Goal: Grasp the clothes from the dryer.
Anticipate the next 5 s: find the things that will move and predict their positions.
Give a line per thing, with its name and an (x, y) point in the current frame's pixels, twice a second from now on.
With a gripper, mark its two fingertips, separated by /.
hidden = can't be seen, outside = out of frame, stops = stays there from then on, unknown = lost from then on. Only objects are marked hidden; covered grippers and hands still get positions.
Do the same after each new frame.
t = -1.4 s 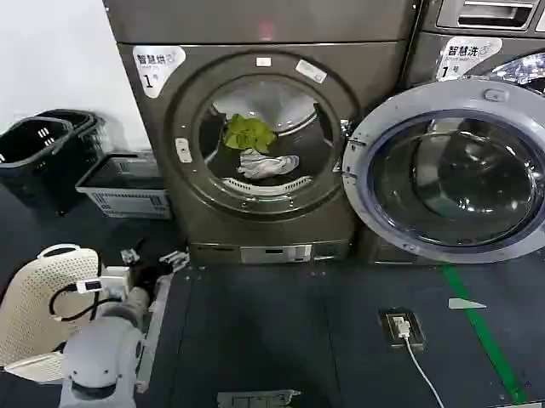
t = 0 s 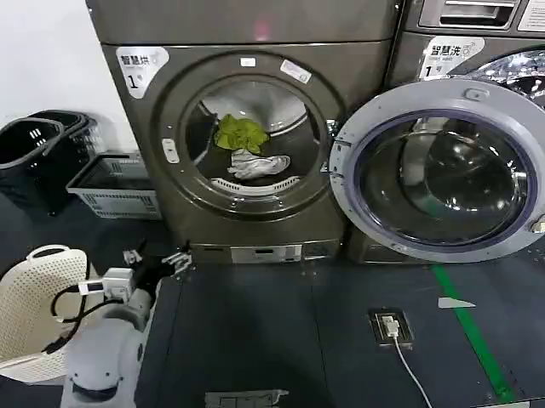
gray cloth: (258, 165) (249, 165) (241, 166) (231, 166) (228, 166) (227, 168) (227, 174) (227, 180) (226, 188) (222, 197) (222, 207)
gripper: (145, 239)/(188, 241) (145, 239)/(189, 241) (148, 240)/(190, 241) (150, 240)/(192, 241) (152, 240)/(194, 242) (153, 241)/(195, 242) (154, 240)/(195, 242) stops

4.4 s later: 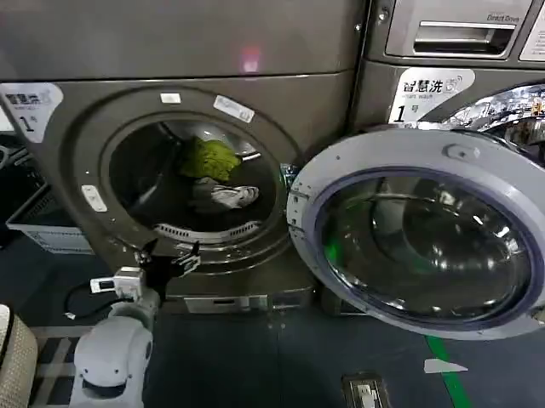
gray cloth: (222, 196) (222, 205) (221, 216) (221, 227) (220, 238) (221, 241) (221, 243) (221, 243) (221, 243) (221, 241) (221, 236)
gripper: (157, 239)/(198, 242) (158, 241)/(198, 244) (158, 242)/(200, 245) (159, 243)/(201, 246) (159, 245)/(203, 247) (171, 236)/(210, 240) (180, 228)/(214, 235) (180, 225)/(209, 242) (185, 231)/(209, 248) (190, 233)/(208, 249) (199, 231)/(212, 242)

